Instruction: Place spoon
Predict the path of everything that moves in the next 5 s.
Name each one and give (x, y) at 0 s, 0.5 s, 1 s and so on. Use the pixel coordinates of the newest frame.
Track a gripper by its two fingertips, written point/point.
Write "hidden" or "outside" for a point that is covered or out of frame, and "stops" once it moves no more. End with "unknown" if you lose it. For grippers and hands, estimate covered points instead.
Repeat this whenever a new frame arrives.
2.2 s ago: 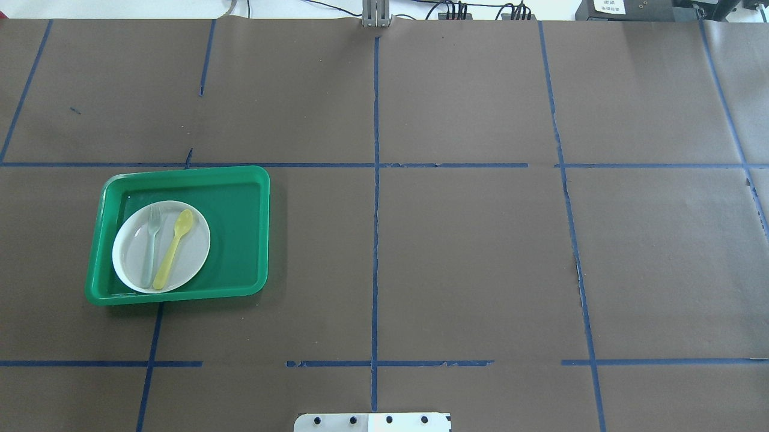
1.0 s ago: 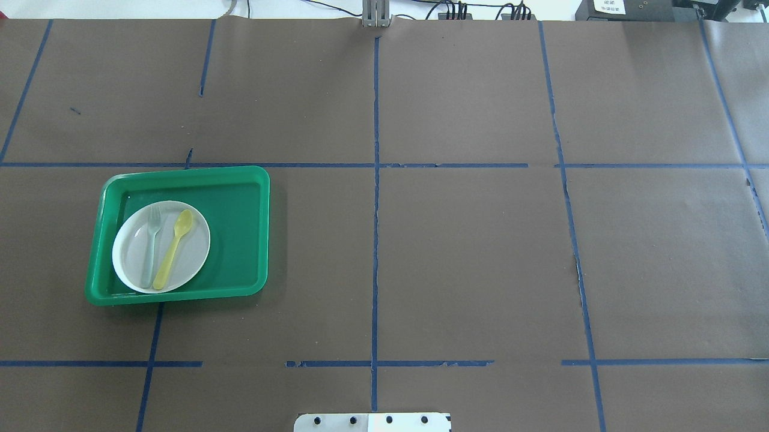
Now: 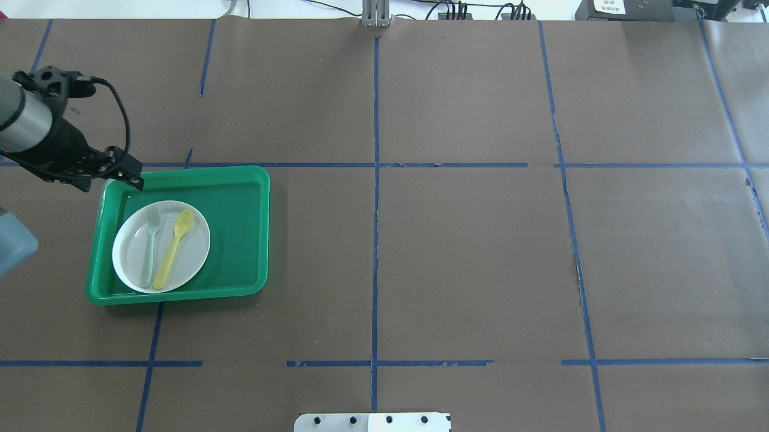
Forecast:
yellow plastic spoon: (174, 248) (174, 248) (174, 248) (174, 248) (174, 248) (174, 248) (174, 248) (171, 248) (167, 248) (176, 235) (185, 223)
robot's left gripper: (87, 186)/(137, 187) (135, 214)/(182, 215) (153, 230)/(192, 230) (155, 239)/(191, 240) (155, 242)/(191, 243) (155, 243)/(190, 245) (155, 245)/(189, 247) (166, 247)/(180, 247) (165, 247)/(172, 247) (144, 233)/(152, 234) (154, 221)/(162, 221)

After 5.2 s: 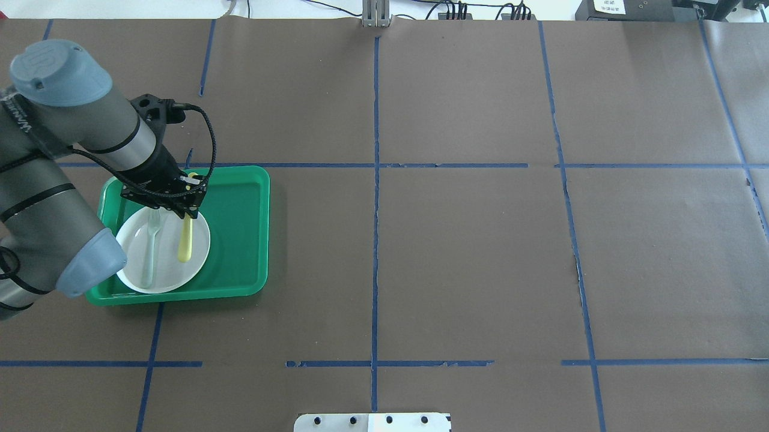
yellow plastic spoon: (189, 217) (207, 228) (225, 240) (235, 245) stops
robot's left gripper: (177, 216)/(186, 216) (212, 221)/(220, 221) (227, 237)/(234, 237) (230, 247)/(237, 246) (218, 237)/(243, 236) (162, 169)/(213, 166) (71, 107)/(126, 114) outside outside outside outside

